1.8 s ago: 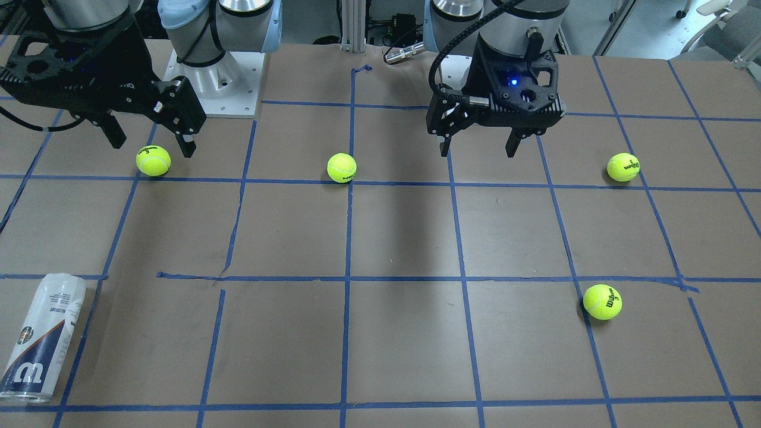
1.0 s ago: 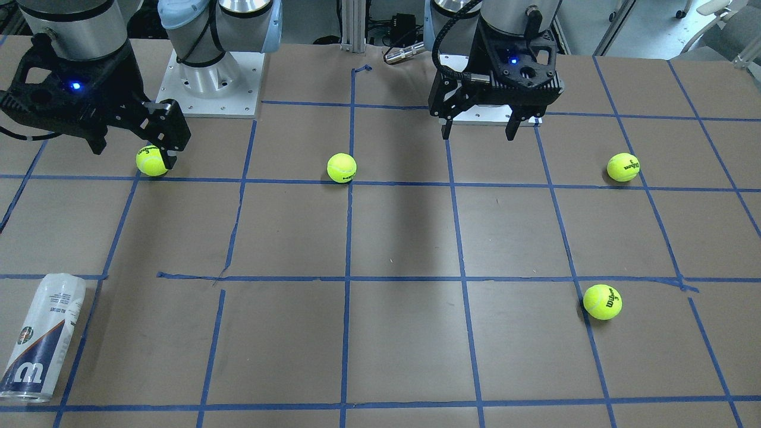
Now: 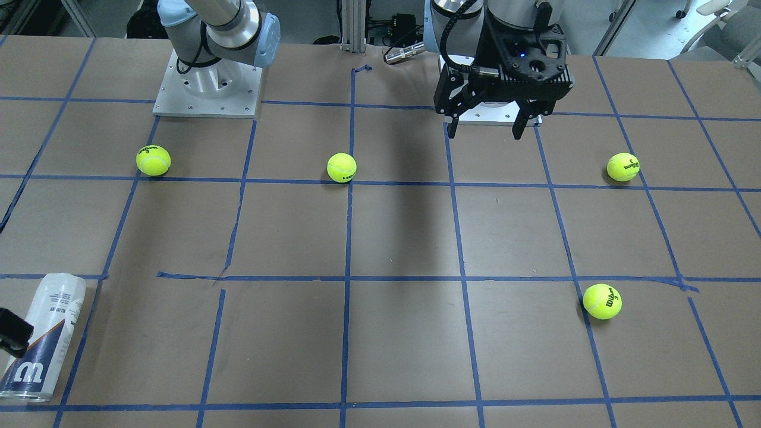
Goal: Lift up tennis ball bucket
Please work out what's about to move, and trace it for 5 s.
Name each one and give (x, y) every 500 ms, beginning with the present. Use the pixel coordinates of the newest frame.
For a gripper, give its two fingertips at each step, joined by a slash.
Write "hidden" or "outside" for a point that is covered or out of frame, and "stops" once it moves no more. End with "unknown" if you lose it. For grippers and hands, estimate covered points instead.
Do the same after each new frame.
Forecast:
clear tennis ball can with white label: (43, 336) (43, 336) (43, 336) (44, 337) (47, 338) (70, 333) (118, 325) (208, 320) (296, 316) (340, 307) (366, 297)
robot's left gripper: (513, 137)/(453, 137) (527, 134)/(468, 136) (525, 140)/(467, 142) (529, 141)/(472, 144) (532, 144)/(474, 143) (571, 151)/(511, 147) (570, 154)/(511, 150) (553, 153)/(496, 151) (545, 159)/(490, 157) (540, 165)/(486, 164) (541, 168)/(487, 167)
robot's right gripper: (22, 347)/outside (33, 404)/outside (45, 402)/outside (56, 393)/(1, 392) (57, 393)/(12, 393) (52, 390)/(4, 391) (147, 375)/(95, 389) (289, 336)/(252, 366) (361, 319)/(343, 356) (411, 285)/(408, 320) (417, 275)/(418, 309)

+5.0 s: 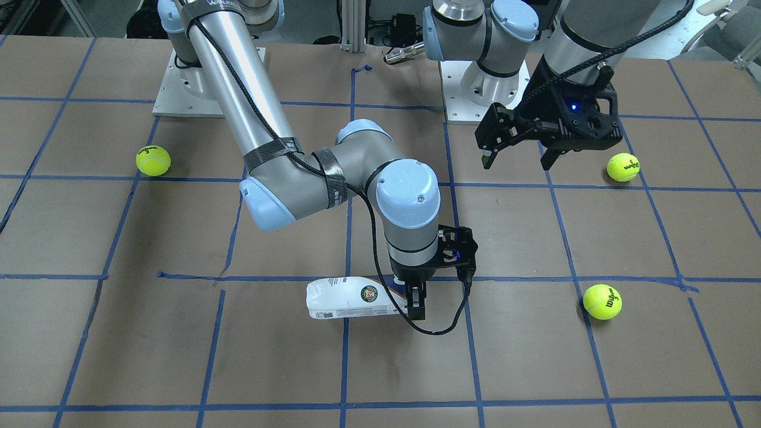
clear tennis ball can with white label: (365, 297) (373, 297) (380, 296) (384, 296) (384, 296) (384, 296) (384, 296) (385, 298) (388, 304) (392, 309) (396, 310)
robot's left gripper: (541, 167)/(487, 167) (543, 172)/(489, 172) (541, 175)/(488, 175) (521, 202)/(474, 198) (490, 249)/(450, 239) (468, 281)/(436, 269) (446, 289)/(421, 279) (422, 286)/(402, 278) (398, 280)/(391, 277) (388, 285)/(386, 285) (402, 287)/(398, 287)
robot's right gripper: (417, 275)/(418, 310) (423, 271)/(423, 307) (440, 265)/(442, 308) (394, 274)/(386, 321) (295, 226)/(267, 278) (260, 162)/(217, 206) (254, 152)/(198, 184) (220, 154)/(153, 166) (215, 151)/(147, 155) (212, 148)/(146, 146) (211, 148)/(144, 146)

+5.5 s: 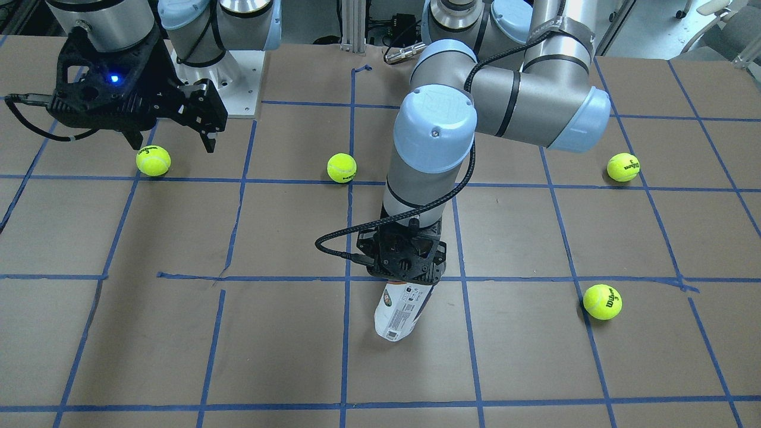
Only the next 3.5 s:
robot's left gripper: (396, 273)/(392, 273) (401, 275)/(398, 274) (382, 273)/(379, 272) (385, 273)/(363, 269) (402, 258)/(346, 251) (424, 195)/(364, 189) (467, 151)/(406, 147) (544, 144)/(481, 144)

